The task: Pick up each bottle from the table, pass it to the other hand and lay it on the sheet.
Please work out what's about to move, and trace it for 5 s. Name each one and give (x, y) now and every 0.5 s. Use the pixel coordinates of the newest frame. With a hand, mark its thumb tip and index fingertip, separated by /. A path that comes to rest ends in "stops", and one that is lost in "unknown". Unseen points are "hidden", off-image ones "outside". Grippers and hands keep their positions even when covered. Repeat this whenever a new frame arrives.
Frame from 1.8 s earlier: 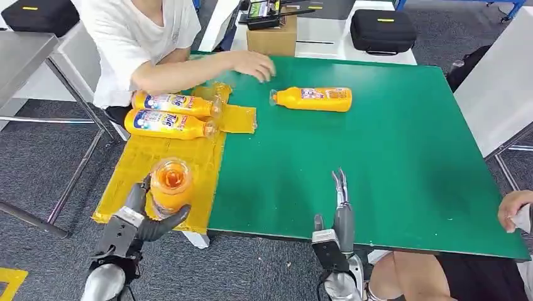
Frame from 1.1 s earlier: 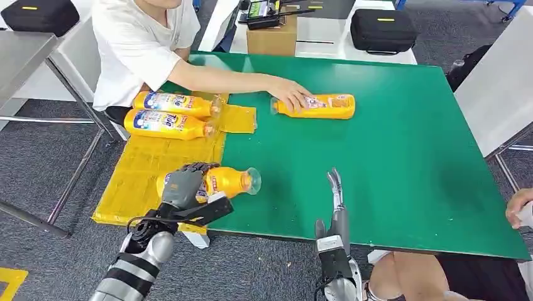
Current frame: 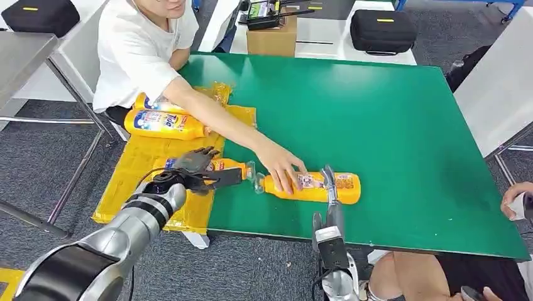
orange detergent bottle: (203, 171) (203, 173) (197, 171) (175, 160) (165, 152) (157, 146) stops
left robot hand: (210, 190)/(219, 151) (217, 189)/(220, 144) (202, 183)/(187, 135) (173, 171)/(131, 131) (190, 189)/(159, 152) (203, 201)/(176, 165) (203, 187)/(163, 147) (205, 175)/(158, 133) (206, 180)/(161, 139) (204, 187)/(163, 146) (202, 186)/(163, 144)
right robot hand: (317, 214)/(327, 165) (327, 220)/(339, 173) (334, 240)/(351, 185) (332, 214)/(364, 172) (329, 202)/(359, 157) (323, 192)/(351, 145) (306, 198)/(325, 148) (292, 205)/(299, 152) (294, 204)/(295, 156) (302, 204)/(300, 159) (317, 205)/(315, 159)
human hand (person in white shirt) on the left: (294, 163)/(306, 173) (255, 121)/(267, 130) (149, 142)/(159, 152) (131, 148)/(132, 160) (126, 132)/(127, 142) (122, 119)/(123, 127) stops
human hand of second person: (515, 202)/(511, 219) (514, 200)/(518, 218) (509, 191)/(507, 205) (493, 184)/(470, 188) (491, 199)/(467, 202) (494, 217)/(468, 219) (510, 236)/(479, 235) (521, 242)/(494, 239) (530, 233)/(521, 235) outside outside

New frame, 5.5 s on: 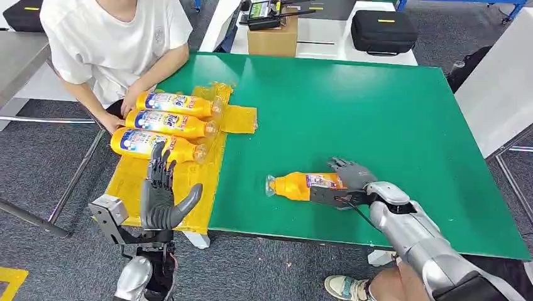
orange detergent bottle: (321, 186) (321, 182) (313, 178) (295, 174) (277, 162) (242, 173) (208, 191) (195, 201) (189, 205) (186, 207) (192, 196)
left robot hand: (200, 185)/(161, 141) (199, 181)/(162, 139) (200, 181)/(162, 140) (201, 186)/(166, 145) (223, 213)/(195, 157) (242, 229)/(210, 172) (243, 224)/(214, 170) (241, 222)/(218, 166) (239, 222)/(217, 170) (236, 221)/(217, 172) (235, 212)/(217, 165)
right robot hand: (335, 205)/(331, 159) (335, 204)/(329, 159) (329, 202)/(324, 165) (309, 199)/(310, 163) (280, 195)/(293, 153) (250, 205)/(259, 159) (233, 222)/(226, 171) (226, 235)/(214, 176) (218, 244)/(209, 179) (213, 251)/(207, 180) (222, 248)/(215, 173)

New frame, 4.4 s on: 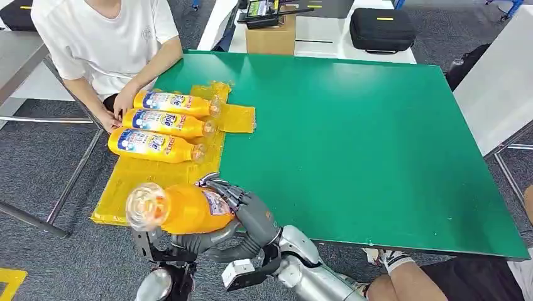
orange detergent bottle: (185, 209) (191, 198) (197, 188) (202, 178) (205, 164) (185, 166) (171, 168) (156, 176) (149, 186) stops
left robot hand: (236, 223)/(217, 174) (235, 213)/(217, 167) (234, 204)/(217, 160) (232, 195)/(217, 153) (215, 183)/(201, 148) (181, 184)/(175, 152) (163, 185)/(162, 153) (145, 195)/(155, 158) (140, 213)/(154, 164) (162, 206)/(160, 151) (173, 188)/(146, 132)
right robot hand: (212, 252)/(206, 181) (220, 248)/(213, 175) (229, 245)/(221, 168) (237, 241)/(229, 161) (266, 256)/(262, 155) (309, 266)/(318, 156) (325, 265)/(336, 155) (339, 256)/(347, 151) (351, 247)/(354, 148) (351, 247)/(355, 148) (352, 247)/(386, 153)
human hand (person in white shirt) on the left: (120, 122)/(117, 130) (120, 122)/(117, 130) (120, 122)/(117, 130) (120, 121)/(117, 130) (120, 121)/(117, 130) (118, 124)/(116, 132) (119, 125)/(117, 133) (119, 125)/(117, 132) (119, 124)/(117, 131) (118, 119)/(116, 128) (153, 76)/(151, 90)

